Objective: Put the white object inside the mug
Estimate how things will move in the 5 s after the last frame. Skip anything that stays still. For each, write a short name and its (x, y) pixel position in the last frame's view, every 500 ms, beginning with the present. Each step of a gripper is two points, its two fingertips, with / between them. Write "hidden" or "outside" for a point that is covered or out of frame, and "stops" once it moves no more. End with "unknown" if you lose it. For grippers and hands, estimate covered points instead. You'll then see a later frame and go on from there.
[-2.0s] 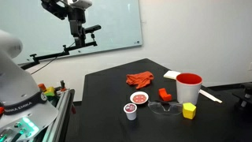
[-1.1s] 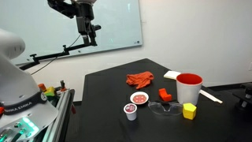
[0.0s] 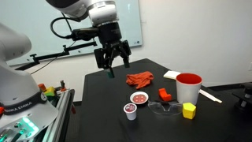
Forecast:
gripper: (113, 77)/(127, 68) (114, 82)/(127, 73) (119, 99)/(130, 87) (120, 113)/(133, 99) (123, 116)/(136, 102) (125, 119)/(138, 105) (130, 120)/(138, 110) (132, 120)/(140, 111) (129, 119)/(141, 105) (129, 118)/(141, 104) (129, 117)/(140, 104)

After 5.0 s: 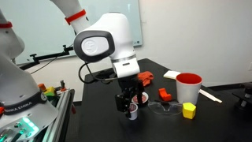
white coffee pod: (132, 111) (134, 108) (140, 101) (155, 87) (167, 80) (176, 75) (185, 72) (187, 73) (188, 74) (189, 83) (189, 86)
gripper: (129, 117)/(140, 104) (132, 116)/(139, 108) (139, 109)/(144, 103) (153, 94)/(159, 86) (167, 87)/(172, 79) (178, 84)/(184, 76) (184, 78)/(190, 72) (186, 81)/(191, 74) (188, 81)/(193, 75) (186, 82)/(195, 72) (184, 80)/(194, 69)

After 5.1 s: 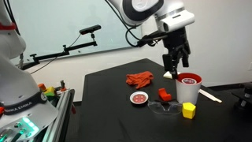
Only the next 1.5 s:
gripper: (177, 79)/(186, 68) (139, 71)/(145, 62) (128, 69)/(130, 62) (128, 69)/(128, 62)

